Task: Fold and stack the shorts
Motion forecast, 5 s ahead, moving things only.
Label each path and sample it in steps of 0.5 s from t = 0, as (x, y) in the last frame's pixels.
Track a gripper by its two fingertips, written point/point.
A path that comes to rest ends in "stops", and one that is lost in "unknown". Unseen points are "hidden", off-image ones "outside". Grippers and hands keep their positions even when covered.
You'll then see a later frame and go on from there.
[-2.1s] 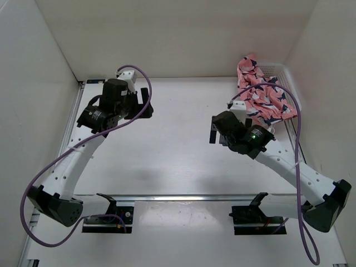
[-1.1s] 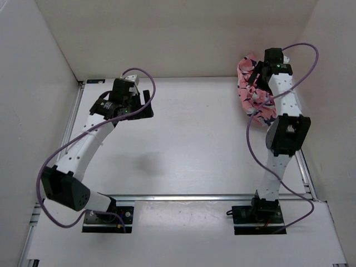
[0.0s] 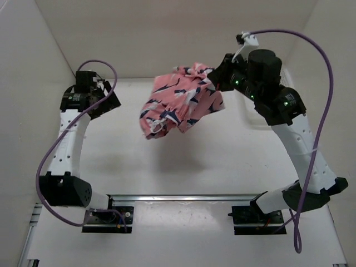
pink shark-print shorts: (181, 101) (163, 147) (162, 148) (164, 142) (165, 137) (165, 137) (165, 137) (167, 137) (173, 138) (180, 141) (180, 141)
robot's left gripper: (101, 114)/(119, 105) (118, 124)/(119, 124) (119, 158)/(134, 148) (132, 158)/(132, 158) (147, 155)/(163, 149) (99, 152)/(112, 139) (101, 151)/(109, 142) (105, 146)/(105, 146) (110, 155)/(122, 144) (122, 174)/(134, 162) (124, 170)/(129, 165)
robot's right gripper: (208, 74)/(208, 74) (215, 122)/(218, 122) (201, 167)/(218, 170) (204, 169)/(204, 169) (208, 109)/(225, 114) (196, 155)/(210, 160) (181, 161)/(188, 171) (184, 169)/(184, 169) (214, 158)/(214, 158) (222, 155)/(230, 165) (226, 156)/(234, 166)

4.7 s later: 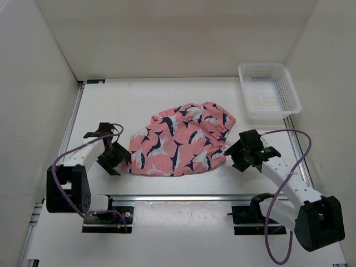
pink shark-print shorts: (180, 141) (180, 141) (178, 136) (173, 119) (162, 100) (166, 136) (173, 141) (169, 129) (170, 139) (178, 147) (177, 148)
robot's left gripper: (120, 174)/(130, 163) (127, 165)/(127, 165) (127, 159)/(127, 159) (118, 110)/(118, 110) (63, 80)/(63, 80) (52, 80)/(52, 80) (113, 76)/(113, 76) (116, 70)/(116, 70) (119, 110)/(119, 110) (145, 161)/(145, 161) (149, 179)/(167, 175)
robot's right gripper: (225, 154)/(233, 164) (222, 162)/(230, 172) (217, 157)/(220, 161) (224, 113)/(224, 113) (251, 75)/(251, 75) (257, 92)/(257, 92) (224, 104)/(224, 104) (214, 96)/(214, 96) (220, 113)/(220, 113) (227, 127)/(227, 127) (225, 128)/(234, 132)

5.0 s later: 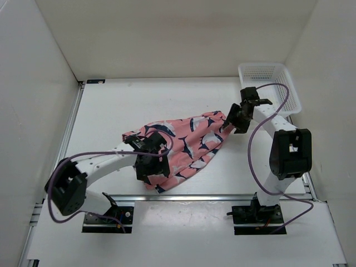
pink shark-print shorts: (177, 149) (176, 148) (169, 142) (168, 141) (167, 140) (168, 138) (172, 135) stops
robot's left gripper: (149, 180)/(167, 176) (159, 186)/(160, 186) (130, 162)/(144, 156) (116, 165)/(131, 156) (127, 163)/(127, 163) (125, 146)/(125, 146) (128, 133)/(128, 133) (128, 171)/(144, 162) (131, 170)/(140, 165) (134, 167)/(141, 163) (133, 162)/(140, 158)
robot's right gripper: (225, 127)/(234, 132) (225, 124)/(237, 130) (217, 139)/(229, 145) (214, 141)/(223, 146) (217, 138)/(217, 138) (217, 129)/(217, 129) (224, 109)/(224, 109) (221, 133)/(228, 137) (223, 134)/(223, 134) stops

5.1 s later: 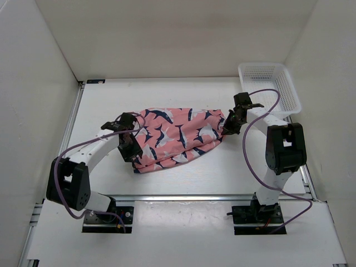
pink shark-print shorts: (171, 137) (171, 137) (172, 137) (173, 139) (174, 143) (170, 147) (170, 145) (171, 142) stops
robot's left gripper: (134, 161)/(141, 157) (134, 166)/(143, 162) (139, 165)/(139, 165) (136, 151)/(136, 151) (135, 173)/(135, 173) (135, 185)/(151, 176) (144, 183)/(144, 183) (131, 167)/(136, 164) (122, 160)/(132, 154) (128, 153)/(128, 153) (119, 159)/(132, 151)
robot's right gripper: (222, 134)/(222, 134) (222, 133)/(222, 133) (222, 133)/(222, 133) (224, 126)/(224, 126) (224, 143)/(224, 143) (219, 139)/(229, 144) (222, 138)/(222, 138) (217, 156)/(222, 159) (215, 151)/(227, 158) (224, 148)/(236, 155) (225, 145)/(237, 153)

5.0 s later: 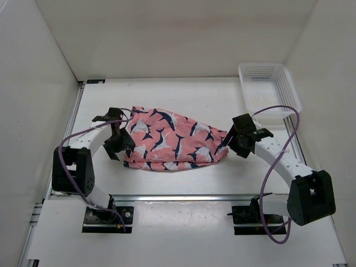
pink shark-print shorts: (170, 142) (170, 142) (172, 146) (172, 146) (172, 146) (172, 146) (172, 147) (173, 147) (173, 146) (179, 140) (169, 142)
robot's left gripper: (119, 159)/(132, 151) (125, 152)/(125, 152) (128, 164)/(129, 163) (126, 149)/(139, 141) (128, 151)/(141, 145) (129, 148)/(142, 141) (128, 148)/(142, 141) (128, 148)/(142, 141) (128, 149)/(142, 142) (137, 149)/(137, 149) (142, 148)/(142, 148)
robot's right gripper: (225, 145)/(237, 153) (225, 145)/(238, 152) (225, 141)/(237, 148) (217, 126)/(217, 126) (215, 127)/(215, 127) (209, 134)/(209, 134) (216, 114)/(229, 121) (223, 153)/(234, 163) (227, 152)/(227, 152) (230, 125)/(230, 125) (184, 121)/(184, 121)

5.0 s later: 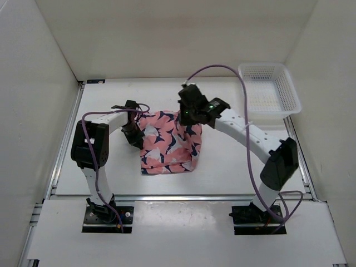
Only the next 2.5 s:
pink shark-print shorts: (169, 142) (165, 145) (162, 145) (161, 145) (162, 143) (162, 141)
robot's left gripper: (142, 148)/(142, 148) (141, 148)/(141, 148) (123, 141)/(136, 131) (140, 129)/(140, 129) (151, 140)/(151, 140) (144, 121)/(150, 119)
robot's right gripper: (181, 122)/(181, 122) (152, 137)/(152, 137) (138, 140)/(148, 137) (178, 118)/(178, 118) (178, 135)/(178, 135) (182, 112)/(198, 113)

